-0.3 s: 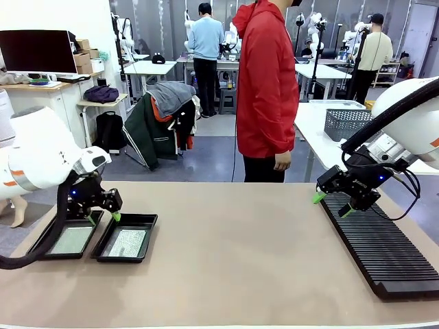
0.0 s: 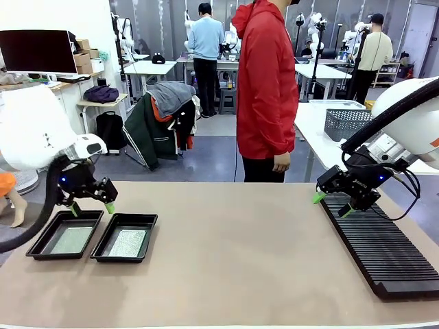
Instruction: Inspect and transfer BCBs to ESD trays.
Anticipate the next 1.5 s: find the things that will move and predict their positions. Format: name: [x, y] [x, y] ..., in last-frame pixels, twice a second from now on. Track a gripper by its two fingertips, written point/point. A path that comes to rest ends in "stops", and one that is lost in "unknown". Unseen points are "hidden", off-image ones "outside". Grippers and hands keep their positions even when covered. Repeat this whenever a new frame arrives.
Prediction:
robot's left gripper: [110, 212]/[80, 214] [97, 201]/[63, 199] [97, 194]/[62, 191] [97, 195]/[62, 191]

